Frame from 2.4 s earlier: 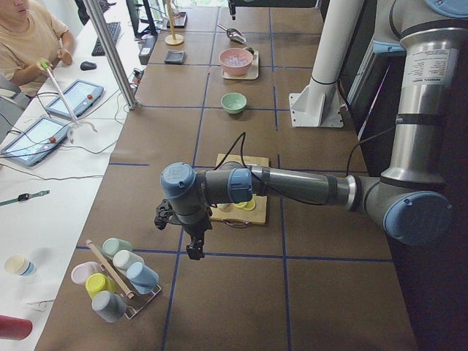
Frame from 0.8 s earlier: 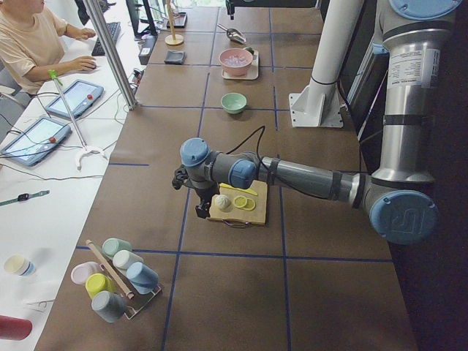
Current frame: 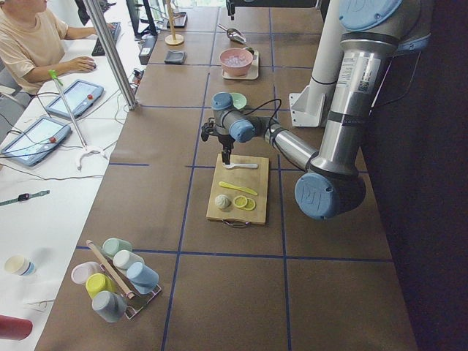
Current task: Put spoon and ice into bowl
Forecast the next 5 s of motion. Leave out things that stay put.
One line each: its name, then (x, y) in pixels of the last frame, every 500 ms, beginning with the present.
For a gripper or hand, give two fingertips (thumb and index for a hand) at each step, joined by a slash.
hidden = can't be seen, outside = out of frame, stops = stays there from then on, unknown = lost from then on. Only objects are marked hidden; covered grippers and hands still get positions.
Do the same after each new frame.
white plastic spoon: (241, 166) (241, 166) (241, 166) (241, 166) (241, 166) (241, 160) (241, 149) (242, 139) (242, 127) (241, 115) (240, 103)
robot's left gripper: (228, 165)/(232, 150) (233, 166)/(235, 152) (237, 170)/(238, 156) (238, 170)/(239, 158) (238, 171)/(239, 161) (239, 170)/(239, 165) (240, 168)/(240, 166) (242, 150)/(242, 147) (243, 121)/(243, 119) (242, 106)/(242, 104) (239, 99)/(240, 97)

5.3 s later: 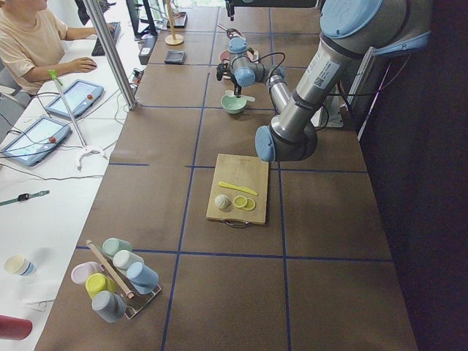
clear ice cube: hidden hidden hidden hidden (236, 62) (236, 62) (236, 62) (236, 62) (235, 62) (235, 66) (235, 78)
hand in image (person's left) on the right: (102, 34)/(113, 31) (102, 34)/(113, 31) (102, 34)/(112, 31) (98, 37)/(107, 34) (95, 40)/(102, 37) stops
robot's left gripper: (239, 98)/(239, 96) (235, 101)/(236, 98) (232, 101)/(234, 93) (223, 108)/(225, 99) (214, 133)/(218, 122) (211, 148)/(216, 136) stops
robot's right gripper: (233, 23)/(230, 19) (233, 23)/(230, 19) (231, 23)/(229, 19) (225, 30)/(223, 26) (224, 40)/(226, 37) (232, 53)/(233, 48) (236, 63)/(235, 56) (236, 65)/(234, 57) (235, 64)/(234, 61) (233, 64)/(232, 61) (234, 74)/(234, 73)

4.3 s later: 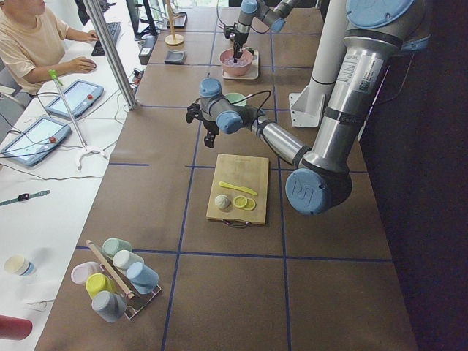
clear ice cube: (235, 61) (235, 73) (235, 85) (235, 94) (234, 100) hidden hidden (232, 108) stops
robot's left gripper: (212, 148)/(217, 136) (212, 147)/(217, 134) (212, 147)/(217, 134) (212, 146)/(217, 133) (213, 146)/(218, 133) (213, 146)/(219, 133) (211, 149)/(217, 135) (198, 171)/(207, 158) (182, 208)/(195, 192) (170, 224)/(185, 201) (186, 235)/(197, 211)
robot's right gripper: (235, 64)/(234, 61) (233, 68)/(232, 66) (235, 87)/(235, 85) (234, 97)/(234, 95) (233, 101)/(233, 99) (232, 102)/(234, 96) (230, 84)/(232, 79) (232, 56)/(232, 50) (232, 31)/(229, 26) (234, 15)/(231, 10) (238, 11)/(234, 7)

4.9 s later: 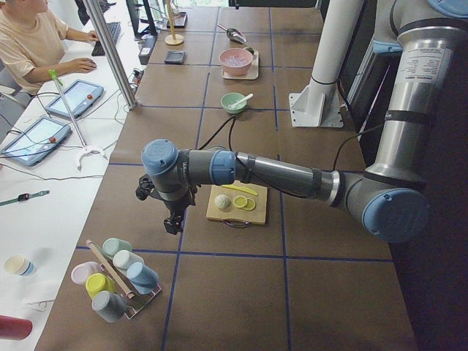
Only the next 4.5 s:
robot's left gripper: (181, 230)/(192, 206) (196, 247)/(206, 221) (201, 256)/(210, 230) (202, 264)/(211, 238) (204, 264)/(210, 238) (204, 263)/(209, 237) (206, 265)/(210, 239) (207, 262)/(209, 236) (207, 261)/(209, 235) (202, 255)/(206, 230)

